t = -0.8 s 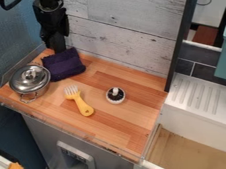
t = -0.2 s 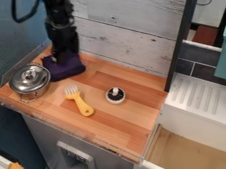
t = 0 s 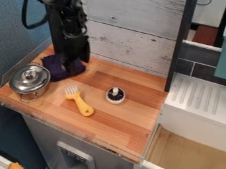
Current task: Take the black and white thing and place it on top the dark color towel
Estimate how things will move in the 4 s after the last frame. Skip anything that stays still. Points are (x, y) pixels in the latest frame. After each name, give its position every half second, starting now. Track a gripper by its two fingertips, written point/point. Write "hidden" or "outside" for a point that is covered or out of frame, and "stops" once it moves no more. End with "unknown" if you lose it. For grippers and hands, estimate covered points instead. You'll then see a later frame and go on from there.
black and white toy mushroom: (115, 96) (115, 96) (116, 95) (117, 95) (112, 91) (96, 82) (81, 73) (66, 63) (57, 59)
black robot gripper: (72, 74)/(87, 62) (89, 91)/(106, 77) (102, 101)/(119, 88) (109, 103)/(123, 92) (107, 99)/(119, 90) (92, 88)/(102, 81) (78, 76)/(85, 71) (64, 66)/(70, 61) (55, 62)/(62, 57)

